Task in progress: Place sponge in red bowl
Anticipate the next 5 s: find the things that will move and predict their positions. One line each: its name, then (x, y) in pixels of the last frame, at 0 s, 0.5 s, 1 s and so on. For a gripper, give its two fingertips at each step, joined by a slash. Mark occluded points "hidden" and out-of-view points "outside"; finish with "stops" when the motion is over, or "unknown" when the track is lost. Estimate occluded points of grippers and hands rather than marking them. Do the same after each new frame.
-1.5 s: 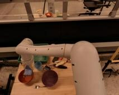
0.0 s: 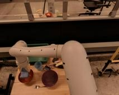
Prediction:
blue sponge: (24, 73) (24, 73) (24, 73) (27, 75) stops
robot's right gripper: (25, 71)/(24, 71) (27, 71)/(22, 71) (31, 71)/(17, 70) (32, 71)/(17, 70) stops

